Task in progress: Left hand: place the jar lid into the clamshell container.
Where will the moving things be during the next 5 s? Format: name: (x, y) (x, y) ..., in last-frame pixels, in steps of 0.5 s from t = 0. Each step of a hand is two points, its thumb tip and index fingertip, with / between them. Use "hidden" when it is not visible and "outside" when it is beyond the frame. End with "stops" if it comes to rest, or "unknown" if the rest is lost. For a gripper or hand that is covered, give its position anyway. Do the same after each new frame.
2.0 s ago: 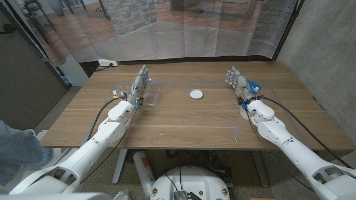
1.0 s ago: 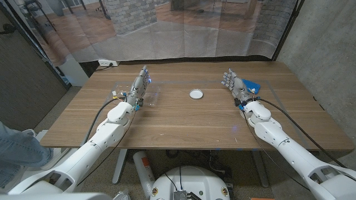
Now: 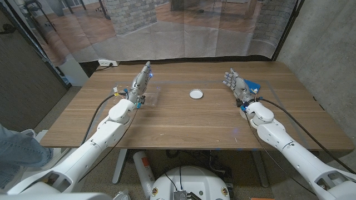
left robot hand: (149, 62)/(150, 67) (151, 60)/(153, 65) (155, 59)/(154, 63) (159, 58)/(158, 60) (164, 57)/(161, 56) (168, 57)/(164, 54) (172, 57)/(167, 54) (176, 57)/(170, 53) (179, 58)/(174, 52) (184, 58)/(177, 51) (187, 61)/(180, 52)

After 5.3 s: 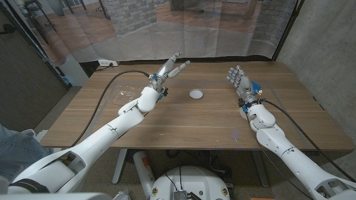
left robot hand: (189, 62)/(181, 53) (193, 64)/(185, 54) (195, 67)/(188, 56) (198, 69)/(191, 57) (201, 71)/(195, 58) (203, 73)/(196, 60) (204, 76)/(197, 62) (204, 79)/(197, 64) (205, 81)/(198, 67) (206, 84)/(199, 70) (206, 88)/(200, 73)

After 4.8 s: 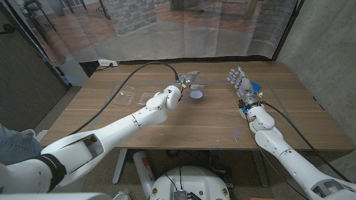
left robot hand: (206, 87)/(200, 72) (206, 91)/(200, 75) (204, 94)/(200, 77) (204, 97)/(200, 79) (204, 99)/(200, 81) (203, 101)/(199, 83) (204, 100)/(200, 83) (203, 100)/(201, 84) (203, 100)/(202, 85) stops

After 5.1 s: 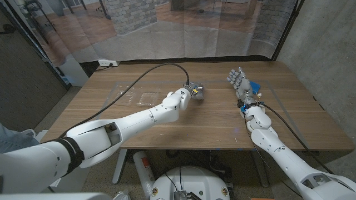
white round jar lid: (196, 93) (196, 93) (196, 92) (195, 92) (194, 92) (193, 91) (192, 90) (192, 89) (191, 87) (191, 86) (190, 84)
left robot hand: (202, 99)/(204, 86) (201, 98)/(204, 87) (201, 97)/(205, 87) (200, 97)/(203, 86) (198, 96)/(202, 85) (197, 95)/(201, 84) (197, 94)/(201, 83) (196, 92)/(201, 81) (196, 90)/(200, 80) (196, 88)/(200, 79) (195, 87)/(199, 77)

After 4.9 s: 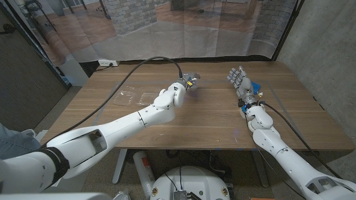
white round jar lid: (191, 84) (188, 83) (186, 83) (184, 82) (181, 83) (177, 83) (175, 82) (173, 82) (169, 82) (166, 82) (161, 83)
left robot hand: (196, 87)/(200, 78) (194, 86)/(198, 76) (193, 84)/(196, 76) (191, 84)/(194, 76) (187, 84)/(190, 76) (184, 84)/(186, 76) (182, 84)/(184, 75) (179, 84)/(181, 75) (176, 84)/(178, 75) (172, 84)/(175, 75) (168, 85)/(170, 75)

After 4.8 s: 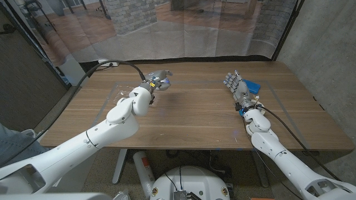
white round jar lid: (164, 83) (158, 83) (154, 83) (150, 82) (146, 82) (144, 82) (142, 83) (142, 83) (144, 85) (145, 86) (145, 88)
left robot hand: (170, 84)/(172, 75) (165, 85)/(167, 76) (161, 84)/(162, 75) (157, 84)/(158, 74) (153, 84)/(155, 74) (150, 84)/(152, 74) (149, 84)/(151, 75) (150, 84)/(151, 76) (151, 85)/(153, 77) (152, 87)/(154, 79) (152, 89)/(154, 81)

